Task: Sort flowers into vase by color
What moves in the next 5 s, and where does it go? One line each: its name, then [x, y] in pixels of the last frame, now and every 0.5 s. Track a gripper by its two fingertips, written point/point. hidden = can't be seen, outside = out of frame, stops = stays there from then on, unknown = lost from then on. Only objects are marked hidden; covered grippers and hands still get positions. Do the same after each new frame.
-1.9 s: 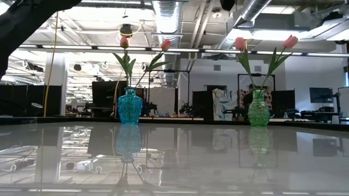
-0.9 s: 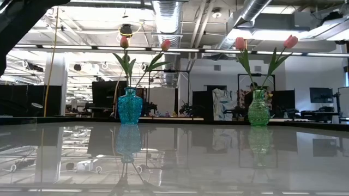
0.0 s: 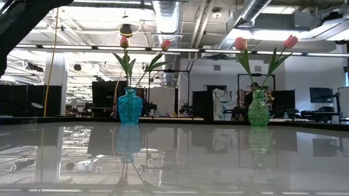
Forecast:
robot's left gripper: outside outside outside outside outside outside outside outside outside [265, 6]/outside [263, 8]/outside

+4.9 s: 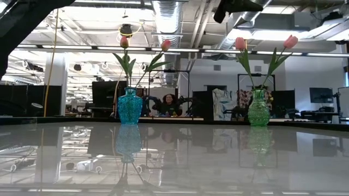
robot's left gripper: [264, 7]/outside outside outside outside outside [317, 7]/outside [310, 2]/outside outside outside outside outside
robot's right gripper: outside outside outside [348, 6]/[348, 6] outside outside outside outside outside outside outside/[340, 27]

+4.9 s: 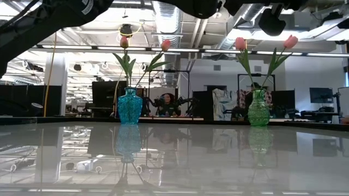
robot's right gripper: outside/[340, 27] outside/[339, 27] outside/[339, 27] outside/[339, 27] outside/[337, 19] outside/[337, 19] outside/[337, 18] outside/[341, 17] outside/[340, 18] outside outside

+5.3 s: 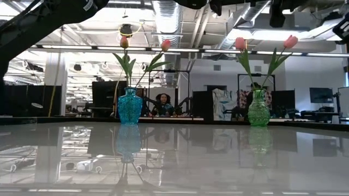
robot's left gripper: outside outside outside outside outside outside outside [322, 12]/outside [325, 11]/outside [326, 9]/outside [322, 13]/outside
robot's right gripper: outside outside outside/[333, 20] outside outside outside outside outside outside outside outside/[341, 0]

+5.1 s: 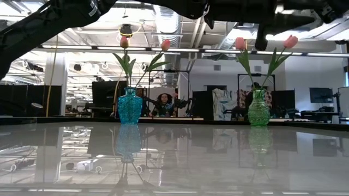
robot's left gripper: [316, 17]/[324, 4] [267, 12]/[273, 4] outside outside [185, 7]/[185, 7] [154, 23]/[154, 23] [132, 37]/[132, 37] [124, 43]/[124, 43] [115, 50]/[115, 50] [106, 56]/[106, 56] [94, 52]/[94, 52]
robot's right gripper: outside outside/[309, 0] [293, 14]/[293, 15] [281, 33]/[281, 34] [277, 41]/[277, 41] [270, 54]/[270, 54] [270, 69]/[270, 69] [274, 76]/[274, 77] [276, 85]/[276, 85] [278, 90]/[278, 90] [277, 75]/[277, 75]

